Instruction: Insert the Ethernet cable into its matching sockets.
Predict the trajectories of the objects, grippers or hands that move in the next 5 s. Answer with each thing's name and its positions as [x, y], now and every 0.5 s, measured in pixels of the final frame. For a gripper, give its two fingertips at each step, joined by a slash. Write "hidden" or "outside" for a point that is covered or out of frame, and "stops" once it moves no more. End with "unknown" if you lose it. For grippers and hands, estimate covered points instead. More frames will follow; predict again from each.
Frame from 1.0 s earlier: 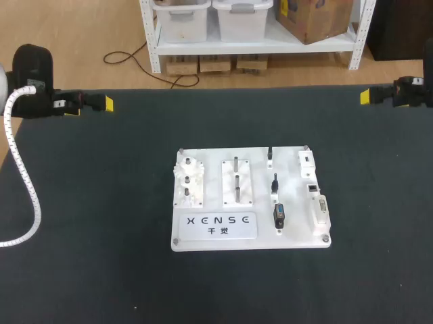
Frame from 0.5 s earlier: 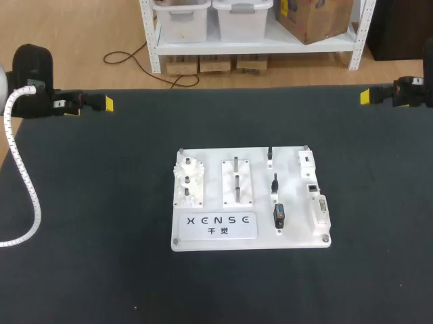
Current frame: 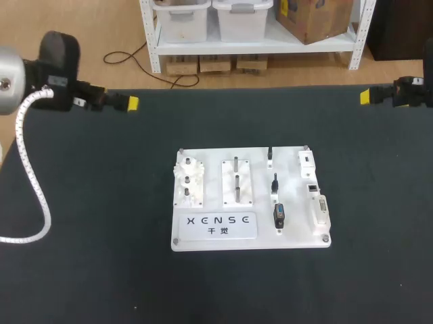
robot's left gripper: [105, 101]/[134, 110] [155, 120]/[172, 146] [181, 142]/[180, 179] [195, 159]/[195, 195] stops
robot's right gripper: [361, 106]/[391, 109] [361, 106]/[391, 109] [361, 106]/[391, 109] [361, 106]/[391, 109] [361, 106]/[391, 109] [316, 122]/[351, 122] [277, 160]/[319, 156] [260, 177]/[301, 171] [257, 187]/[295, 183] [267, 190]/[284, 189] [272, 190]/[278, 189]

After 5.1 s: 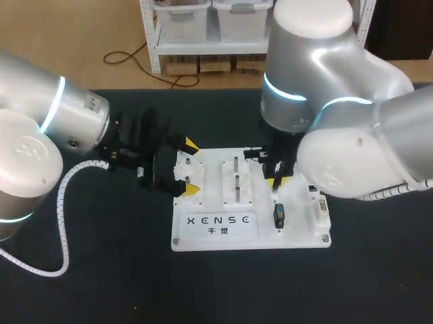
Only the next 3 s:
black Ethernet cable plug: [277, 182] [292, 173] [307, 173] [314, 176] [317, 177] stops
robot's right gripper: [273, 188]/[279, 188] [287, 179]/[293, 179] [304, 179]/[310, 178] [310, 183]/[316, 183] [313, 184]/[319, 184] [311, 185]/[317, 185] [311, 187]/[317, 187]

